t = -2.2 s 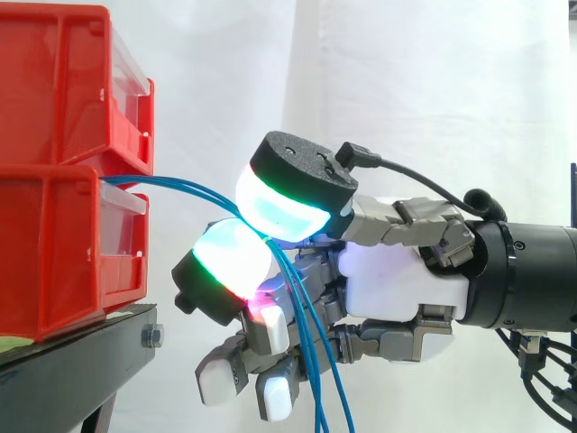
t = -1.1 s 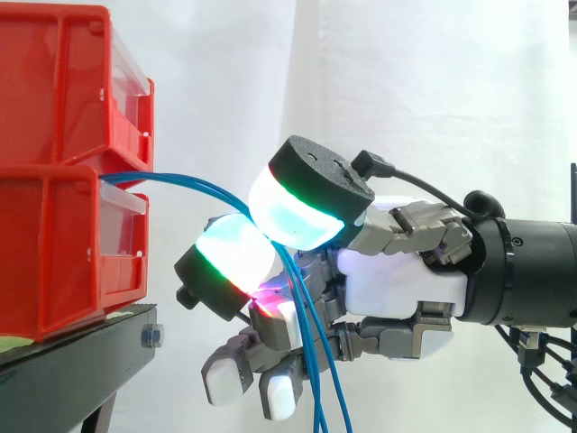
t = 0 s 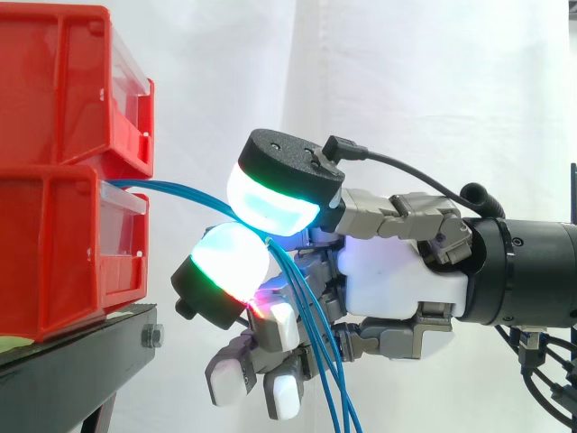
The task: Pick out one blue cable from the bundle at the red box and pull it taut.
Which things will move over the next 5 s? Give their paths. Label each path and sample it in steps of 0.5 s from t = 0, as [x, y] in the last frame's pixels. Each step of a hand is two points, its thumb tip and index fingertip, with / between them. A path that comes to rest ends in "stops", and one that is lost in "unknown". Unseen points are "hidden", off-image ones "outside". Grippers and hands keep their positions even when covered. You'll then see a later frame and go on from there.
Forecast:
blue cable: [274, 247] [275, 247] [274, 245] [276, 244] [279, 245] [283, 243] [286, 240] [282, 239] [279, 235] [278, 237] [286, 236]
blue cable with tape tag: [268, 247] [268, 247] [264, 242] [265, 240] [267, 241] [263, 242] [255, 242] [246, 244] [240, 245] stops
robot hand: [260, 223]/[245, 236] [267, 230]/[245, 234] [273, 228]/[240, 227] [267, 221]/[241, 223] [264, 221]/[243, 223] [273, 237]/[246, 219] [283, 248]/[246, 213] [275, 224]/[234, 208] [256, 191]/[227, 205] [256, 207]/[231, 209] [266, 218]/[236, 207]

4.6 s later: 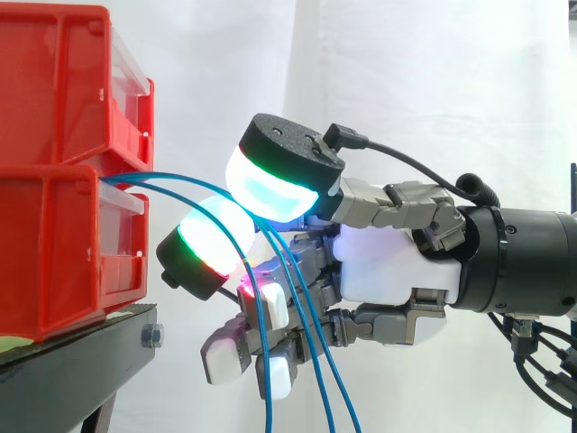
blue cable: [278, 237] [287, 236] [285, 236] [284, 236] [296, 231] [297, 229] [297, 229] [296, 229] [295, 229] [294, 229] [286, 230]
blue cable with tape mark: [270, 240] [265, 239] [265, 238] [264, 237] [259, 233] stops
blue cable with tape tag: [238, 247] [237, 248] [232, 249] [227, 251] [226, 251] [223, 252] stops
robot hand: [257, 208]/[232, 209] [267, 219]/[236, 207] [265, 216]/[233, 205] [262, 214]/[230, 204] [278, 235]/[243, 200] [268, 185]/[241, 198] [259, 182]/[240, 197] [251, 182]/[238, 196] [252, 183]/[238, 196] [255, 186]/[237, 196] [258, 193]/[238, 196]

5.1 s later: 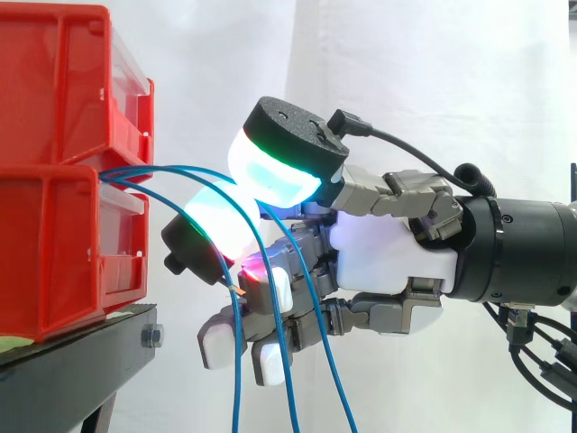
blue cable: [284, 230] [283, 239] [313, 233] [348, 235] [323, 287] [330, 262] [333, 243] [335, 224] stops
blue cable with tape mark: [256, 235] [252, 240] [272, 234] [270, 230] [256, 245] [257, 241] [252, 240] [248, 240] [245, 243] [242, 244] [240, 244]
blue cable with tape tag: [219, 253] [218, 255] [223, 251] [245, 245] [252, 248] [251, 244] [249, 242] [248, 241] [243, 244] [239, 245] [238, 246]
robot hand: [259, 195]/[238, 197] [268, 214]/[250, 214] [300, 213]/[282, 217] [355, 231]/[337, 236] [386, 316]/[368, 318] [364, 274]/[346, 280] [361, 253]/[341, 258] [357, 233]/[336, 236] [352, 231]/[334, 241] [342, 216]/[329, 240] [342, 216]/[328, 235]

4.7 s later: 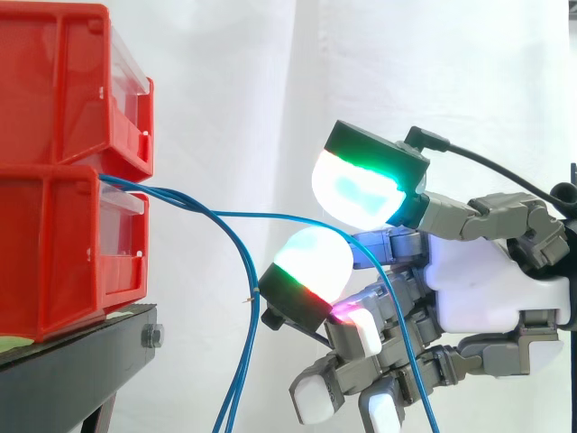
blue cable: [334, 230] [334, 223] [334, 217] [332, 218] [328, 223] [329, 222] [330, 223] [329, 222] [331, 223] [332, 222] [326, 219]
robot hand: [341, 215]/[329, 239] [343, 216]/[326, 231] [346, 218]/[326, 226] [347, 212]/[328, 227] [340, 198]/[321, 231] [333, 215]/[321, 231] [338, 220]/[321, 231] [343, 221]/[323, 230] [345, 210]/[323, 230] [352, 226]/[327, 230] [352, 229]/[329, 230]

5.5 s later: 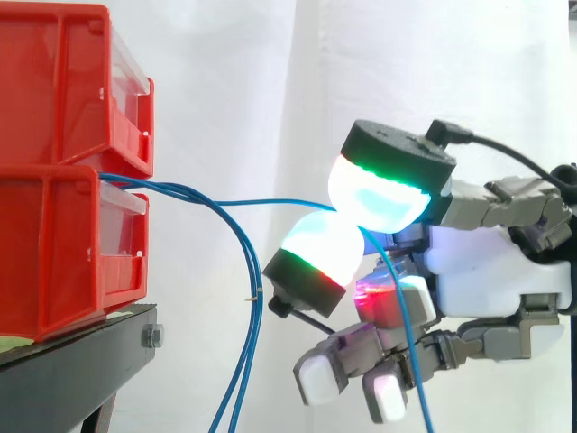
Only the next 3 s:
blue cable: [337, 212] [374, 199] [380, 181] [382, 174] stops
blue cable with tape mark: [246, 237] [264, 222] stops
blue cable with tape tag: [242, 241] [252, 227] [257, 227] stops
robot hand: [362, 222]/[337, 222] [408, 207]/[382, 212] [399, 184]/[372, 186] [395, 174]/[368, 175] stops

